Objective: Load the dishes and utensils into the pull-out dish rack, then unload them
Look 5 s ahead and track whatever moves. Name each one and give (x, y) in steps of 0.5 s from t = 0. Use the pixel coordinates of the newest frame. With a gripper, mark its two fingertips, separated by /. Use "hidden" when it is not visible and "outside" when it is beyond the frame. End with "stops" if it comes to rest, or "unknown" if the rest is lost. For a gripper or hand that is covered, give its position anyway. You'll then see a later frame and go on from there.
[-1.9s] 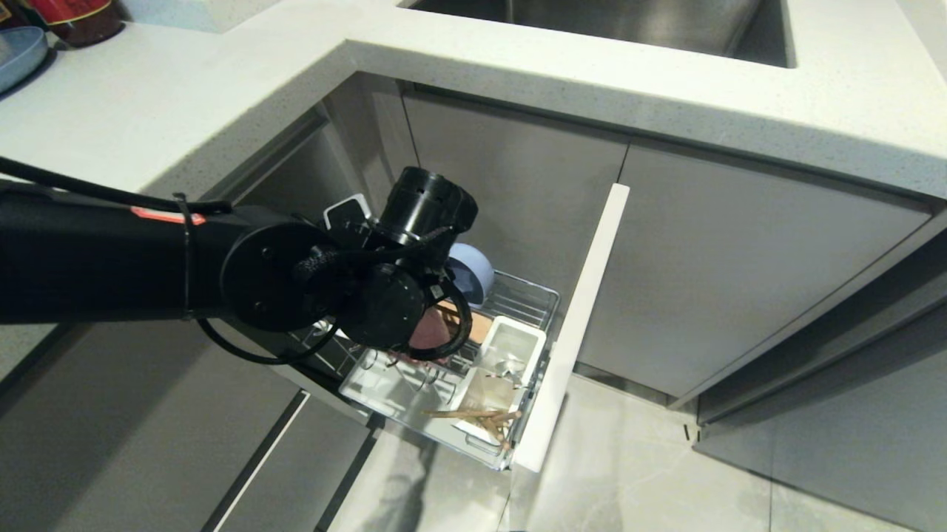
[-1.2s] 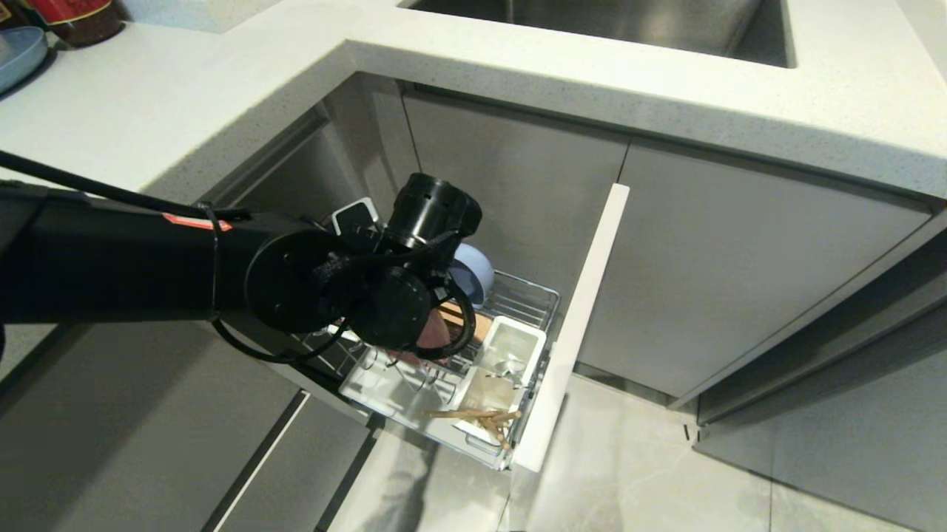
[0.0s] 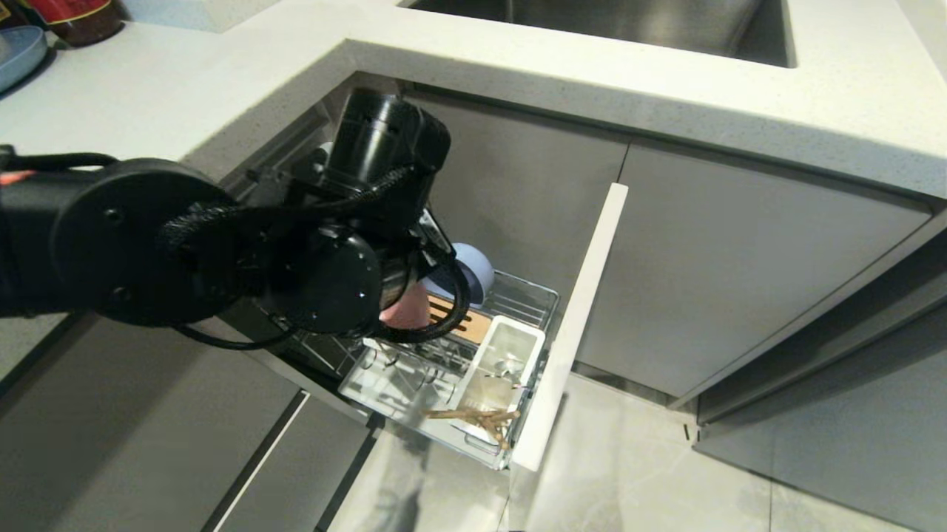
pink plate: (364, 278) (279, 182) (194, 86) hidden hidden hidden hidden hidden hidden (6, 144) (10, 166)
robot's left gripper: (404, 262)/(413, 257) (376, 189)/(387, 182) (196, 4)/outside outside outside outside outside outside outside outside outside/(43, 191)

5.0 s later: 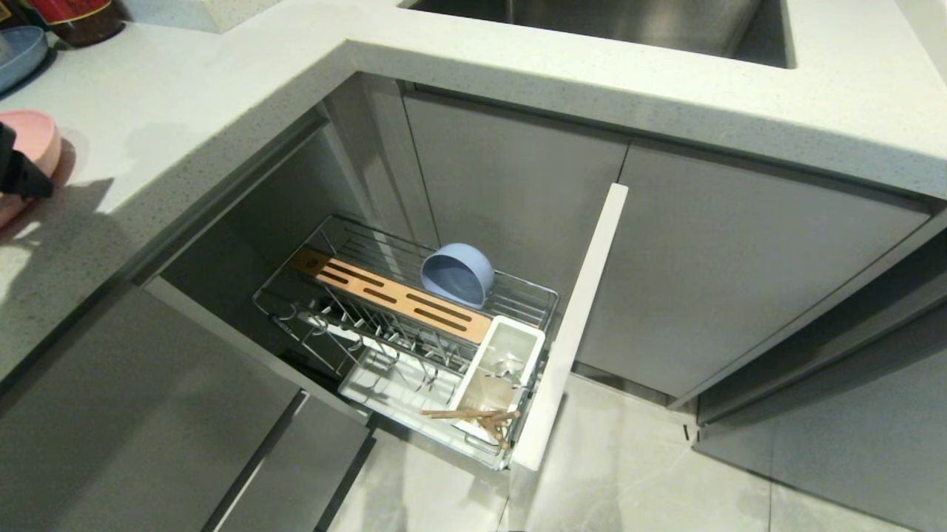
robot's left gripper: outside/(43, 191) outside/(79, 68) (137, 45)/(138, 43) (328, 161)/(329, 160) (418, 223)/(419, 222) (445, 271)/(457, 262) (444, 271)/(484, 243) (451, 273)/(500, 239) (456, 273)/(504, 241) (480, 260)/(485, 257) (484, 259)/(486, 257)

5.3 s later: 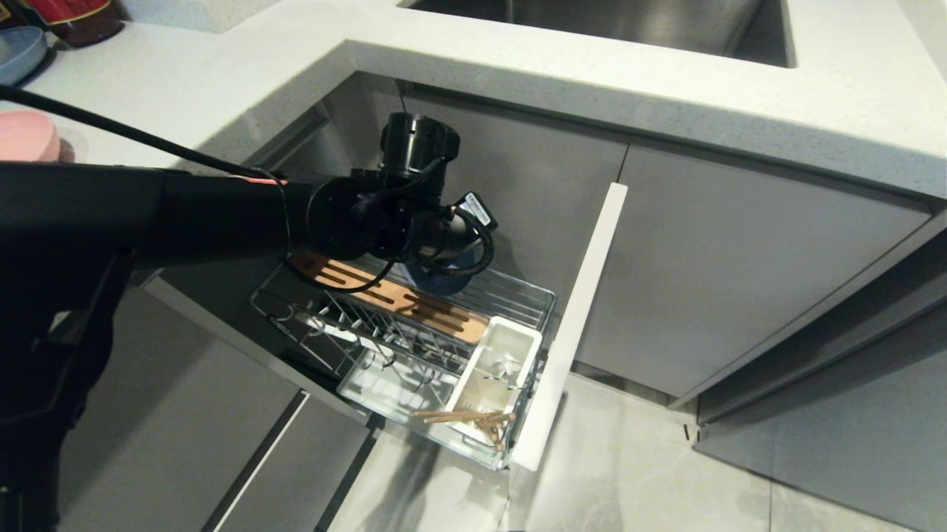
blue bowl: (442, 262) (426, 228) (322, 122) (107, 32) hidden hidden hidden hidden hidden hidden hidden
robot's left gripper: (479, 242)/(481, 241) (469, 211)/(471, 210) (419, 113)/(421, 111) outside outside outside outside outside outside outside outside

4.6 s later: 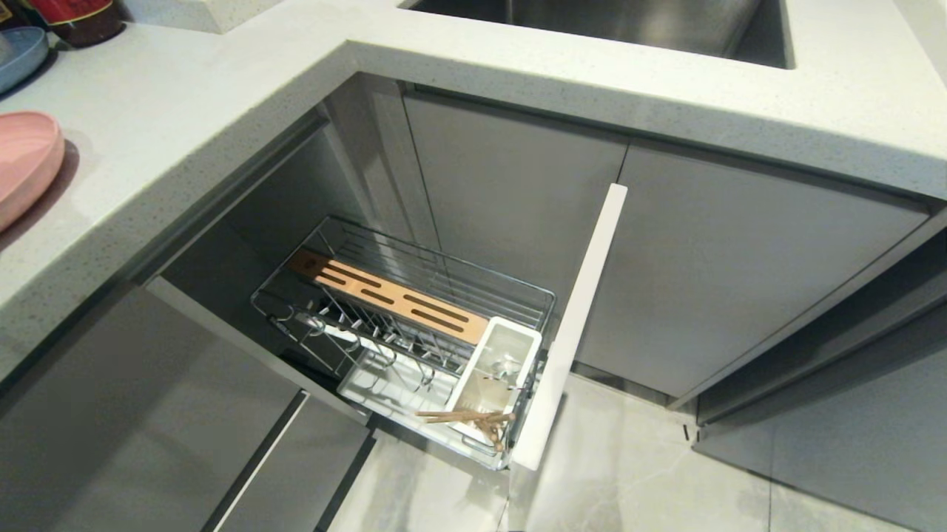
robot's left gripper: outside outside outside outside (62, 8)/(62, 6) (252, 160)/(253, 158) (331, 335)/(333, 334) (398, 408)/(399, 408) (391, 420)/(426, 417) (386, 436)/(453, 428) (392, 453)/(469, 443)

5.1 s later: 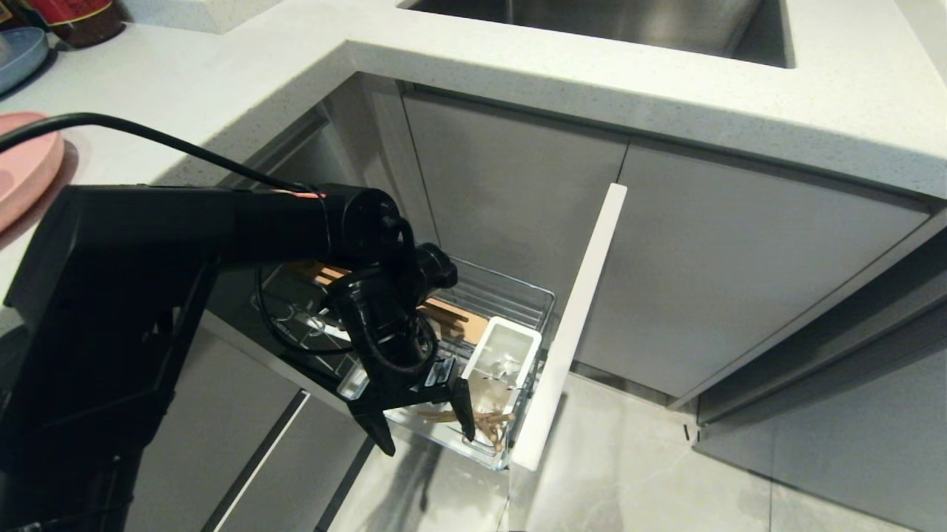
wooden chopstick: (462, 417) (462, 417) (462, 417) (462, 417) (460, 414) (457, 411) (451, 406) (432, 393) (414, 378) hidden hidden
robot's left gripper: (392, 454)/(469, 443) (394, 457)/(473, 444) (396, 458)/(476, 445) (411, 451)/(467, 441) (440, 444)/(445, 444) (443, 444)/(448, 443) (435, 446)/(440, 445) (413, 436)/(418, 435) (380, 420)/(386, 419) (322, 404)/(328, 404) (158, 243)/(160, 239)

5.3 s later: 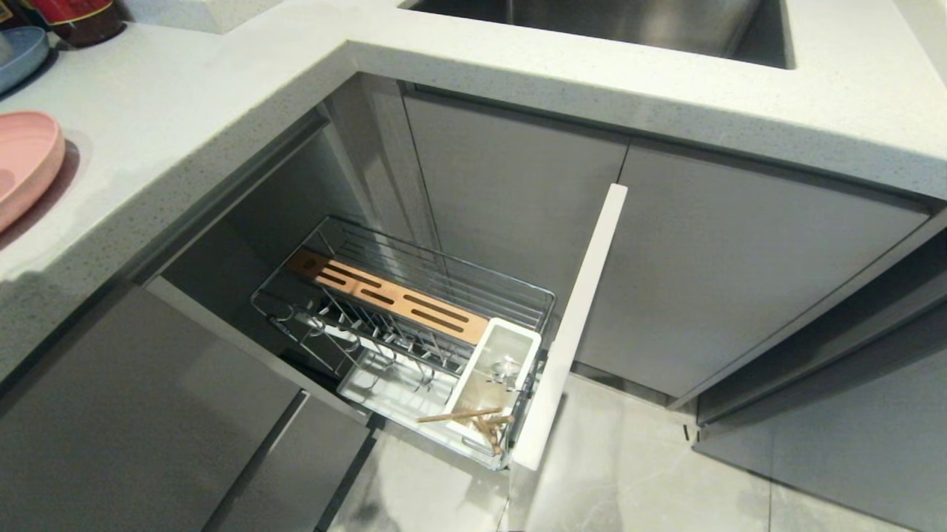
robot's left gripper: outside outside outside outside outside outside outside outside outside outside/(6, 220) outside

